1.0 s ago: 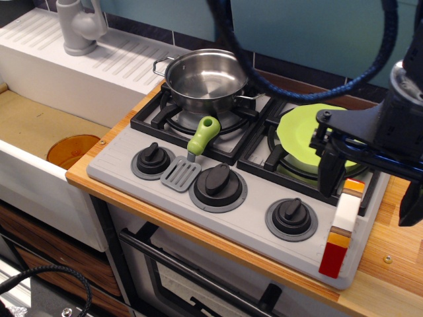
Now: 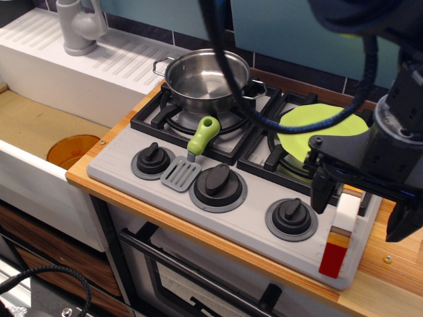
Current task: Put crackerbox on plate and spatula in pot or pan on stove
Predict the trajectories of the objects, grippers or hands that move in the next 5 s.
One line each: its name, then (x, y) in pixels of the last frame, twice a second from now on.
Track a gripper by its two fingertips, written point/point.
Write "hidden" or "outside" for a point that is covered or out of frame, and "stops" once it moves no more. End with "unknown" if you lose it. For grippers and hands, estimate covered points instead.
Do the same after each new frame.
red, orange and white cracker box: (342, 227) (342, 227) (342, 227) (356, 226) (365, 193) (355, 150) (343, 117) (331, 96) (319, 118) stops
black robot gripper: (317, 212)/(393, 240) (306, 223)/(376, 250) (306, 237)/(371, 263) (330, 243)/(367, 256) (338, 209)/(376, 223) (330, 163)/(366, 175) (322, 129)/(353, 140) (311, 106)/(344, 117) (295, 129)/(350, 147) (306, 117)/(368, 138) (306, 114)/(369, 136)

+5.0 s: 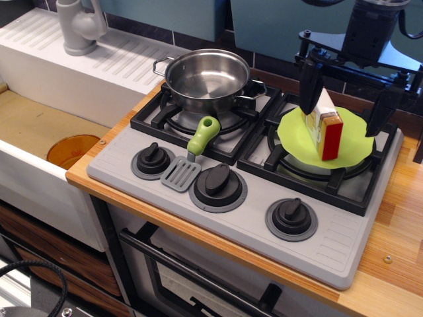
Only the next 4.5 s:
grey spatula with green handle: (192, 155) (192, 155) (192, 155) (192, 155) (192, 155) (192, 155) (190, 144) (192, 120) (210, 50) (208, 66)
black robot gripper: (306, 114)/(369, 136) (263, 112)/(319, 135) (220, 110)/(268, 134) (194, 116)/(242, 143) (181, 124)/(226, 150) (178, 134)/(221, 158) (184, 129)/(218, 147) (193, 108)/(218, 121) (213, 43)/(239, 55) (209, 43)/(238, 56)

